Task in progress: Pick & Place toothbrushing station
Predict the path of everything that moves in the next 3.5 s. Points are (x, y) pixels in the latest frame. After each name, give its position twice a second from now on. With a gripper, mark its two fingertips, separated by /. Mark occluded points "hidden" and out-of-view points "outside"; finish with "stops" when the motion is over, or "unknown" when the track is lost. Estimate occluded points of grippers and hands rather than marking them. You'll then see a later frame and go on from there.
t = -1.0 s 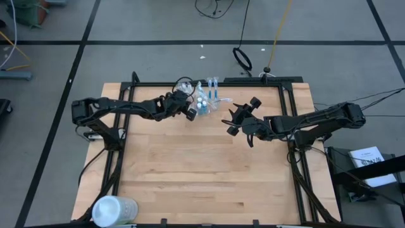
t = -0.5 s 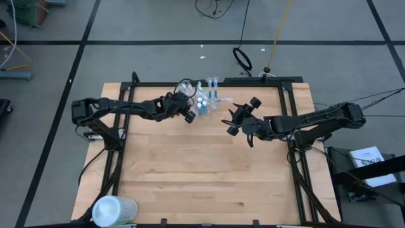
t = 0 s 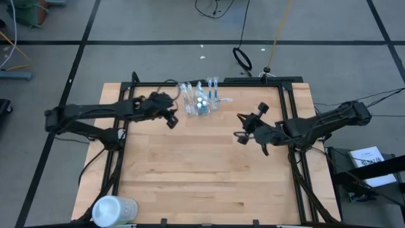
robot's left gripper: (175, 105)/(178, 110) (155, 106)/(158, 111) (159, 121)/(160, 127) stops
robot's right gripper: (237, 114)/(238, 114) (243, 145)/(243, 145) (255, 149)/(255, 149) (262, 155)/(262, 155) (261, 157)/(261, 157) stops

